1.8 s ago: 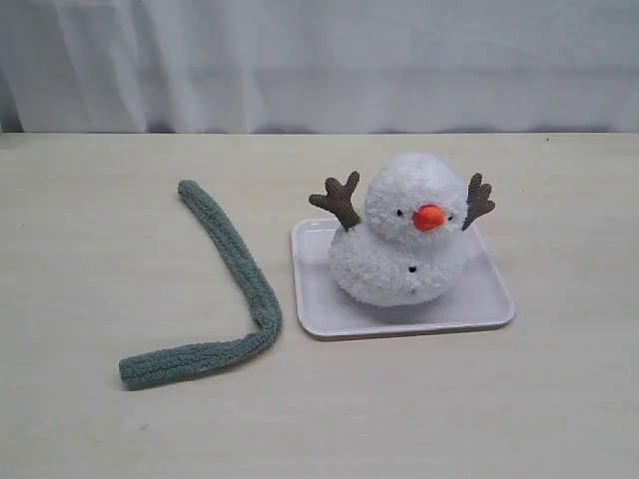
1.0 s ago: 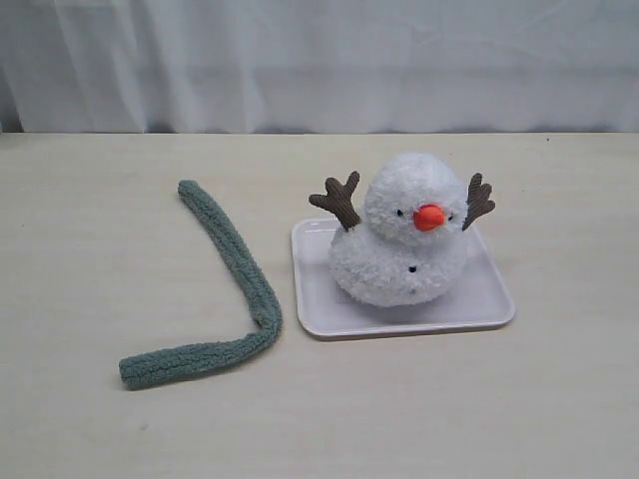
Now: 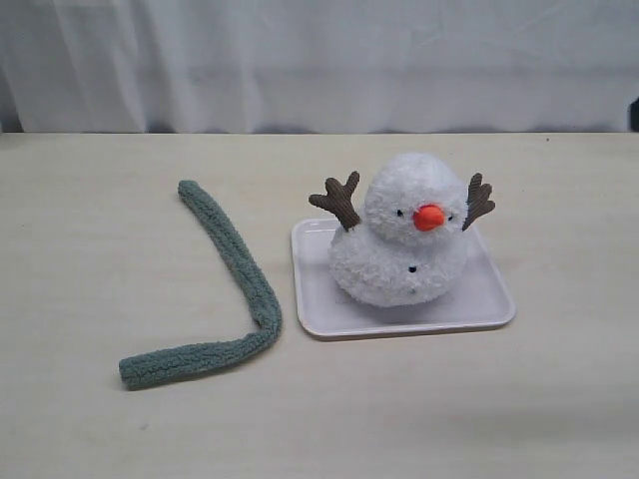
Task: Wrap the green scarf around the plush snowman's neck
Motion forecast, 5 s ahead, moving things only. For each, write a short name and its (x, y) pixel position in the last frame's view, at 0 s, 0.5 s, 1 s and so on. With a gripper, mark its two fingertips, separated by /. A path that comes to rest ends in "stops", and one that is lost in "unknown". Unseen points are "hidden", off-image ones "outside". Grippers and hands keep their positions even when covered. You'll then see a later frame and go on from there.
green scarf: (248, 291) (248, 291) (248, 291) (248, 291) (248, 291) (248, 291) (207, 266) (220, 235) (353, 207) (375, 195) (332, 193)
robot's right gripper: outside (326, 263)/(375, 207) (187, 368)/(220, 288) (178, 392)/(197, 321) (168, 391)/(185, 322) (177, 375)/(181, 358) (128, 326)/(129, 321) (74, 7)/outside outside outside (330, 11)/(333, 6)

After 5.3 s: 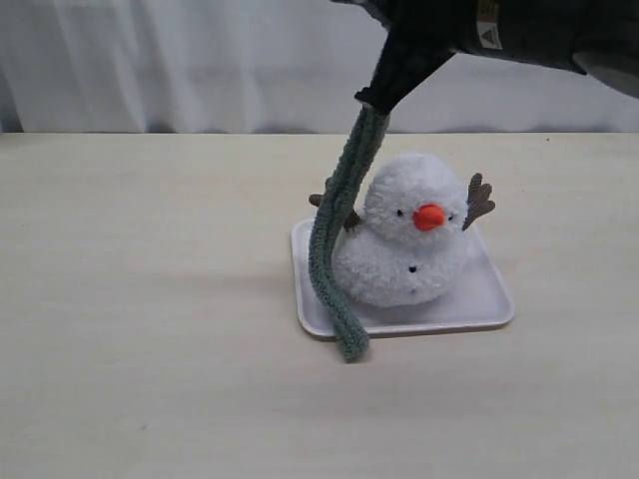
green scarf: (341, 190) (357, 182) (359, 180) (355, 186) (351, 194) (351, 194) (355, 190) stops
robot's right gripper: (370, 1)/outside (427, 1)/outside (443, 87)/(446, 84) (479, 128)/(482, 126) (480, 175)/(484, 173) (490, 178)/(494, 176) (480, 229)/(523, 206) (464, 266)/(495, 233) (487, 181)/(529, 163) (434, 147)/(459, 138) (433, 164)/(449, 157)

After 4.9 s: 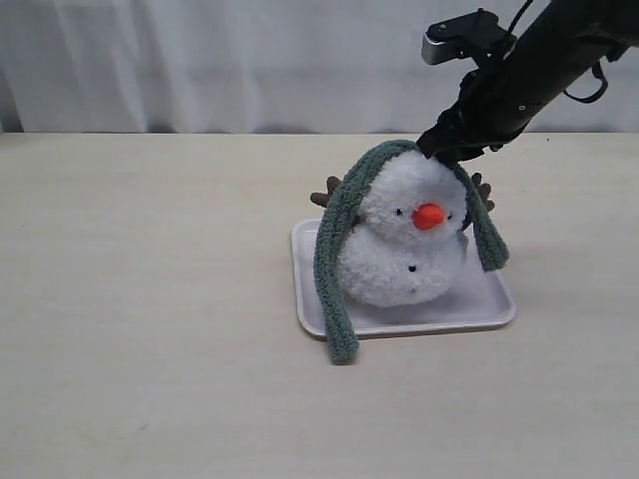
green scarf: (354, 188) (354, 190) (354, 200) (353, 198) (351, 196) (349, 195) (352, 196) (355, 198) (359, 199) stops
white plush snowman: (403, 234) (403, 235) (404, 245) (402, 244) (400, 242) (398, 241) (400, 243) (403, 246) (404, 249) stops
white rectangular tray: (401, 276) (401, 276) (400, 281) (399, 283) (398, 284) (397, 285) (397, 285) (397, 285) (398, 287) stops
robot's right gripper: (431, 166)/(454, 156) (431, 172)/(434, 170) (437, 197)/(447, 192) (449, 143)/(478, 129) (479, 194)/(514, 182) (473, 263)/(516, 247) (481, 271)/(486, 270) (494, 299)/(498, 298) (479, 321)/(482, 320) (474, 334)/(478, 333) (459, 338)/(493, 326)

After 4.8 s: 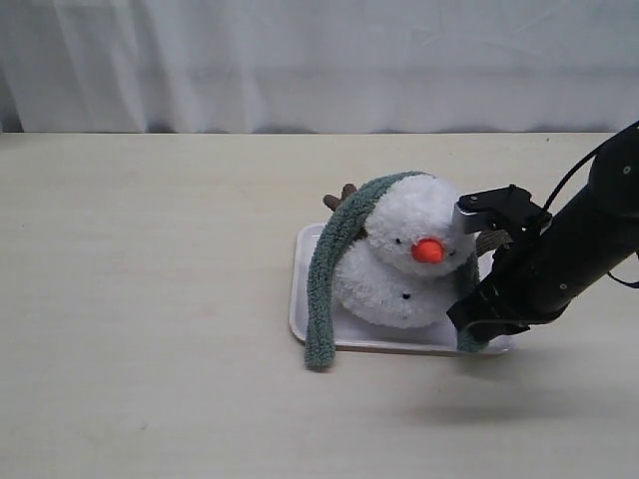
green scarf: (359, 204) (358, 201) (356, 199) (360, 198) (364, 197) (372, 194) stops
robot's right gripper: (473, 335)/(480, 333) (454, 306)/(499, 290) (462, 285)/(486, 278) (473, 259)/(476, 258) (507, 268)/(510, 266) (540, 259)/(544, 257) (526, 289)/(530, 288) (494, 321)/(498, 320) (439, 325)/(476, 308) (458, 310)/(505, 282) (431, 186)/(476, 142)

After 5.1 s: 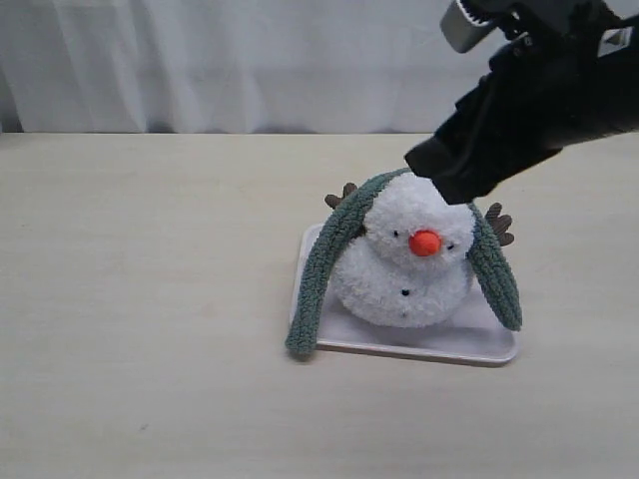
robot's right gripper: (409, 165)/(458, 118) (406, 150)/(435, 137) (347, 184)/(373, 172) (348, 201)/(370, 191) (340, 195)/(360, 182) (292, 248)/(280, 193) (315, 285)/(293, 238) (323, 304)/(301, 261) (313, 273)/(311, 269) (301, 232)/(300, 228) (328, 270)/(328, 266)

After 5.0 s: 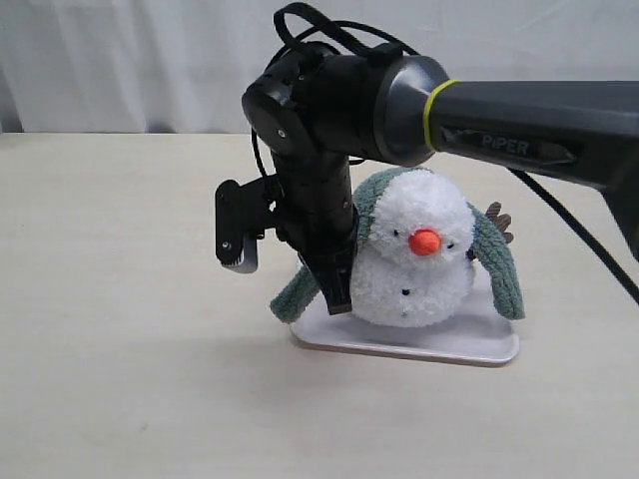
green scarf: (369, 192) (370, 205) (370, 205) (370, 201) (371, 202) (371, 203) (372, 203) (374, 209) (381, 226) stops
white plush snowman: (407, 249) (408, 254) (408, 254) (410, 248) (413, 243) (413, 242) (414, 242) (419, 247) (433, 262) (429, 255) (429, 255)
white rectangular tray: (404, 295) (404, 295) (404, 295) (404, 295) (407, 290) (407, 289) (407, 289) (410, 292) (418, 300) stops
robot's right gripper: (328, 270)/(328, 266) (346, 307)/(345, 303) (348, 316)/(348, 312) (357, 321)/(352, 301) (350, 327)/(341, 280) (345, 288)/(341, 226) (357, 156)/(360, 153) (401, 170)/(404, 169) (381, 210)/(384, 208) (381, 173)/(383, 171) (367, 226)/(370, 224)

